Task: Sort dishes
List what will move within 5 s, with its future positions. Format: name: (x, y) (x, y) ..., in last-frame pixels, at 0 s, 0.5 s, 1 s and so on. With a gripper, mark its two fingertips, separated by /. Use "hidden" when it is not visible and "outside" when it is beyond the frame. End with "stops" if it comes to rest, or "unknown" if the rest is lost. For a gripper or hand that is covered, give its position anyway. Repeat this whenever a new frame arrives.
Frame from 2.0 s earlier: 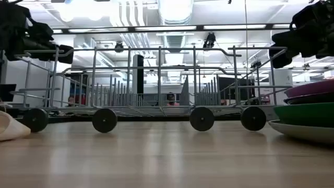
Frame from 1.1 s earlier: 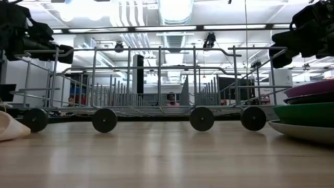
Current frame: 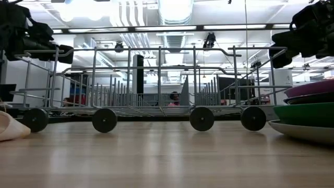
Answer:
robot's left gripper: (60, 50)/(60, 50) (60, 50)/(60, 50) (60, 50)/(60, 50) (60, 50)/(60, 50) (60, 50)/(60, 50) (74, 32)/(74, 32) outside outside outside outside outside
robot's right gripper: (272, 39)/(272, 39) (272, 39)/(272, 39) (272, 39)/(272, 39) (272, 39)/(272, 39) (272, 39)/(272, 39) (272, 39)/(272, 39) (272, 35)/(272, 35) (274, 14)/(274, 14) outside (268, 20)/(268, 20) outside

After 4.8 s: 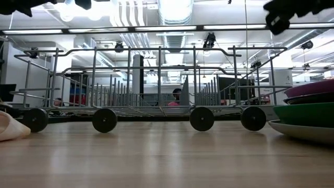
purple plate: (328, 89) (328, 89) (328, 89) (328, 89) (328, 89) (328, 89) (328, 88) (328, 84) (326, 64) (293, 4) (230, 1)
robot's right gripper: (264, 10)/(264, 10) (288, 5)/(288, 5) (324, 42)/(324, 42) outside outside outside/(330, 92) outside/(332, 101) outside (332, 73)/(332, 73) outside outside

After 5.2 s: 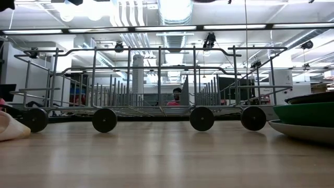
purple plate: (205, 1) (187, 20) (180, 51) (172, 60) (171, 69) (168, 76) (167, 85) (166, 90) (162, 83) (156, 85) (157, 88)
robot's right gripper: outside (204, 6)/(204, 6) (193, 38)/(193, 38) (185, 44)/(185, 44) (185, 56)/(185, 56) (181, 62)/(181, 62) (178, 68)/(178, 68) (176, 75)/(176, 75) (174, 67)/(174, 67) (167, 67)/(167, 67) (167, 70)/(167, 70)

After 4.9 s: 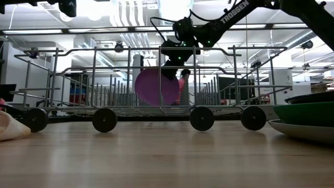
robot's right gripper: (167, 69)/(167, 69) (167, 71)/(168, 70) (168, 73)/(171, 68) (166, 74)/(170, 66) (168, 75)/(172, 64) (164, 73)/(169, 61) (164, 59)/(170, 53) (174, 67)/(174, 67) (171, 75)/(172, 75) (174, 65)/(174, 65) (187, 27)/(187, 27)

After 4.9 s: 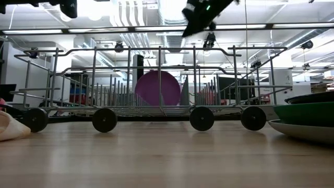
robot's left gripper: outside outside outside outside outside outside outside (239, 6)/(239, 6) (266, 28)/(266, 28) (306, 53)/(306, 53) (332, 72)/(332, 72)
robot's right gripper: (183, 37)/(183, 37) (219, 13)/(219, 13) (236, 17)/(236, 17) (243, 9)/(243, 9) (264, 33)/(264, 33) (312, 44)/(312, 44) outside outside outside outside outside

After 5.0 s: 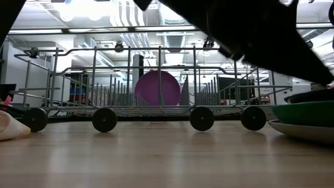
dark-rimmed shiny plate: (329, 98) (330, 98) (330, 93) (330, 87) (330, 79) (331, 64) (332, 49) (330, 29) (318, 6) (279, 4) (239, 3)
green plate: (326, 114) (324, 115) (321, 115) (318, 115) stops
white plate: (326, 131) (324, 132) (321, 133) (318, 134) stops
robot's left gripper: (332, 72)/(332, 72) outside (330, 106)/(330, 106) (315, 105)/(315, 105) (316, 103)/(316, 103) (310, 111)/(310, 111) (318, 96)/(318, 96) (300, 49)/(300, 49) outside outside outside

